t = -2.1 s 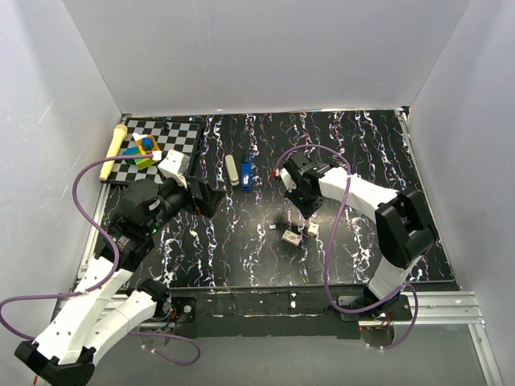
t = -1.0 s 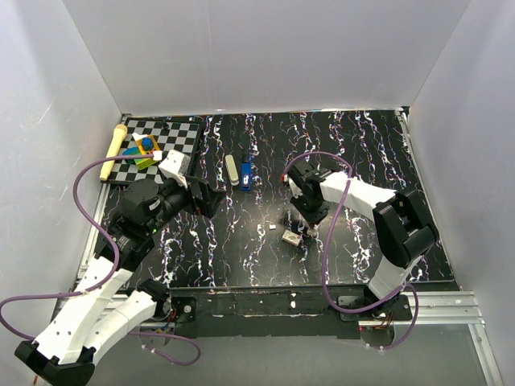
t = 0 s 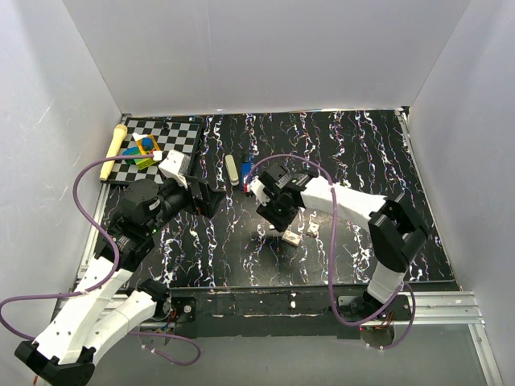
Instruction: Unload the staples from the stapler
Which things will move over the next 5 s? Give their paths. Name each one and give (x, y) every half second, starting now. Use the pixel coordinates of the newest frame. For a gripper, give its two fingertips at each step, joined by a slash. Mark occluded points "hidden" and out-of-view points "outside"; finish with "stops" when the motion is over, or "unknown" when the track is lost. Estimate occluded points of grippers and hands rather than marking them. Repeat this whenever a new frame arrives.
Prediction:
robot's right gripper: (278, 230)/(284, 221) (271, 229)/(276, 219) (272, 233)/(276, 221) (270, 232)/(274, 221) (272, 231)/(274, 225) (273, 229)/(274, 226) (287, 221)/(289, 217) (306, 218)/(309, 216) (311, 223)/(314, 221) (313, 228)/(316, 226) (313, 230)/(318, 227)

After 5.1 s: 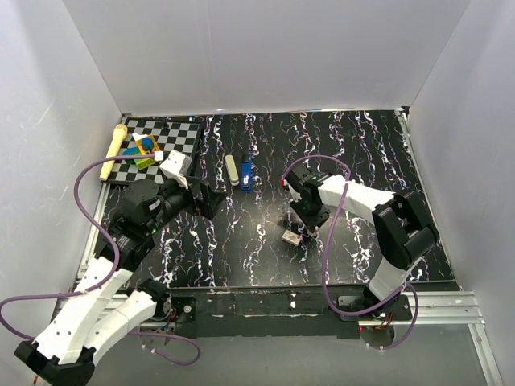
robot's left gripper: (202, 180)/(227, 192) (206, 181)/(230, 193) (219, 193)/(242, 202) (220, 194)/(243, 204) (226, 201)/(249, 211) (228, 203)/(252, 210) (235, 208)/(259, 213) (244, 217)/(258, 218) (258, 227)/(258, 227) stops
robot's right gripper: (312, 230)/(319, 226) (315, 218)/(325, 213) (318, 205)/(322, 204) (307, 207)/(307, 207) (310, 216)/(310, 216) (314, 221)/(314, 221) (318, 213)/(318, 213) (310, 238)/(310, 238) (303, 241)/(303, 241) (297, 235)/(297, 235) (295, 229)/(295, 229)

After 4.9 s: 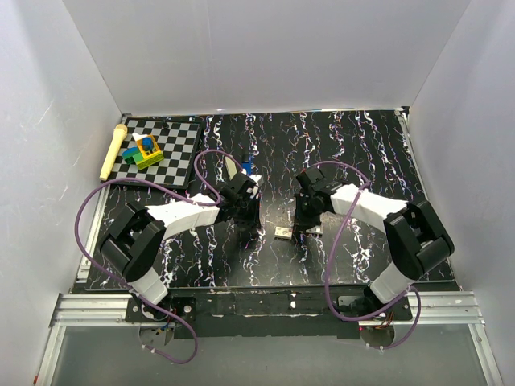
small staple box tray: (314, 229) (314, 229) (314, 229) (314, 229) (317, 228) (317, 226) (311, 228) (308, 231) (305, 234) stops
small silver staple strip: (315, 229) (315, 229) (315, 229) (315, 229) (319, 228) (319, 226) (313, 228) (309, 231) (306, 234) stops
robot's left gripper: (261, 228)/(261, 228) (258, 227)/(265, 228) (255, 226)/(269, 228) (255, 226)/(269, 228) (255, 226)/(270, 228) (255, 226)/(270, 228) (256, 230)/(269, 231) (264, 235)/(264, 235) (267, 235)/(267, 235) stops
robot's right gripper: (294, 229)/(294, 229) (313, 218)/(319, 219) (321, 224)/(330, 225) (321, 227)/(327, 228) (324, 227)/(326, 228) (326, 225)/(326, 225) (320, 226)/(320, 226) (313, 230)/(313, 230) (312, 232)/(312, 232) stops

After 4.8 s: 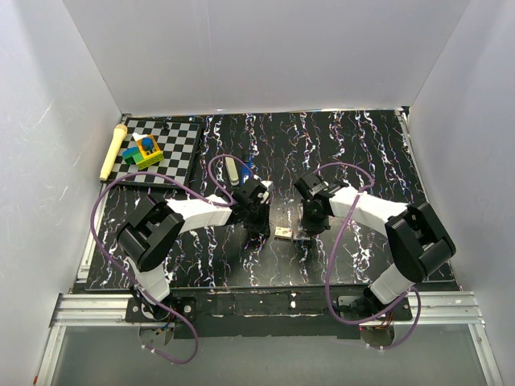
small staple box tray: (302, 236) (300, 234) (298, 230) (299, 229) (298, 226) (295, 228) (293, 230) stops
small silver staple strip: (303, 236) (302, 234) (299, 230) (300, 229) (299, 226) (296, 228) (294, 230) (294, 231) (294, 231) (294, 231) hidden
robot's right gripper: (310, 234)/(310, 234) (308, 233)/(308, 233) (306, 229)/(306, 229) (307, 227)/(307, 227) (305, 223)/(305, 223) (302, 225)/(302, 225) (297, 228)/(298, 228) (296, 226)/(300, 225) (303, 225)/(303, 225) (304, 228)/(304, 228) (300, 230)/(300, 230)

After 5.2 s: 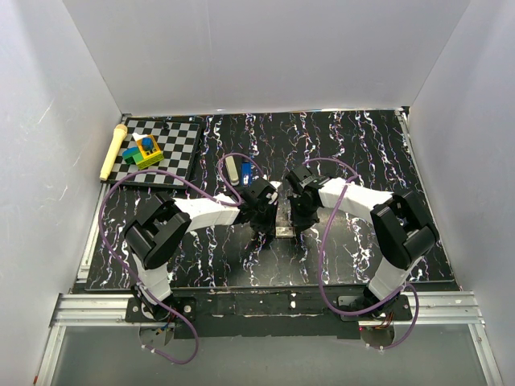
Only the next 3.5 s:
robot's left gripper: (276, 234)/(276, 234) (276, 234)/(276, 234) (268, 230)/(275, 232) (248, 211)/(273, 217) (236, 193)/(263, 200) (223, 172)/(253, 182) (217, 168)/(248, 178) (217, 166)/(247, 177)
robot's right gripper: (297, 231)/(297, 231) (294, 232)/(294, 232) (302, 220)/(304, 220) (305, 204)/(320, 203) (309, 181)/(336, 179) (311, 170)/(340, 167) (306, 167)/(335, 164) (303, 164)/(332, 160)

